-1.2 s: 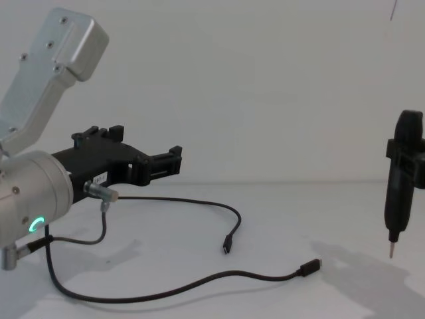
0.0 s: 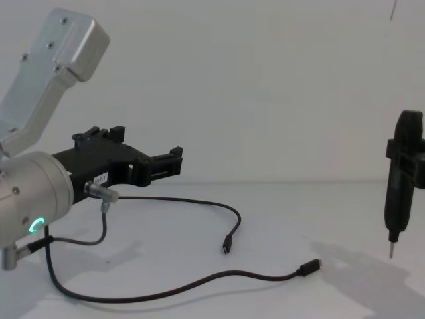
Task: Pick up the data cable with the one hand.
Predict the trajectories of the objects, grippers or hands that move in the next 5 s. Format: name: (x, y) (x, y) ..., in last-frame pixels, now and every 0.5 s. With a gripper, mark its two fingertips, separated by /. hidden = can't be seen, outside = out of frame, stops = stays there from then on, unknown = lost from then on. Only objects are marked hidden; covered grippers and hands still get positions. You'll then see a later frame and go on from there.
black data cable: (161, 251) (161, 251) (161, 251) (161, 251) (161, 251) (161, 251) (161, 251) (160, 250) (159, 249) (162, 241) (170, 226)
black tester pen: (402, 176) (402, 176) (402, 176) (402, 176) (402, 176) (402, 176) (402, 176) (402, 176) (402, 173) (399, 152) (392, 109)
left gripper: (177, 158)/(118, 135) (189, 168)/(134, 144) (201, 185)/(154, 158) (215, 208)/(174, 180) (233, 237)/(194, 212) (248, 263)/(209, 237) (250, 277)/(218, 251) (243, 277)/(226, 260) (238, 271)/(231, 263) (243, 252)/(238, 247) (254, 218)/(250, 213)
right gripper: (390, 149)/(408, 150) (390, 149)/(408, 150) (390, 149)/(408, 150) (390, 149)/(408, 150) (390, 149)/(408, 150) (390, 149)/(408, 150) (390, 149)/(408, 150) (390, 149)/(408, 150) (390, 146)/(408, 147) (388, 123)/(405, 126) (384, 79)/(400, 83)

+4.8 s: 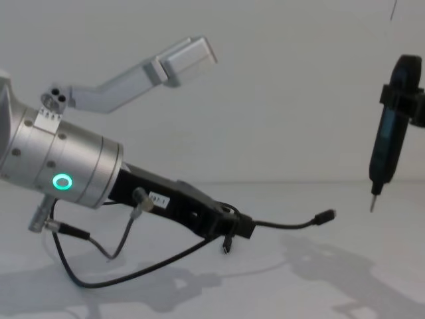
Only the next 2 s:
black data cable: (167, 231) (173, 219) (175, 215) stops
black tester pen: (394, 124) (390, 87) (386, 82) (381, 86) (376, 91)
left gripper: (252, 228)/(247, 223) (258, 203)/(254, 197) (260, 195)/(256, 190) (262, 192)/(258, 187) (261, 192)/(257, 186)
right gripper: (384, 94)/(402, 98) (382, 56)/(398, 61) (378, 52)/(393, 57) (372, 58)/(388, 62) (368, 63)/(383, 67)

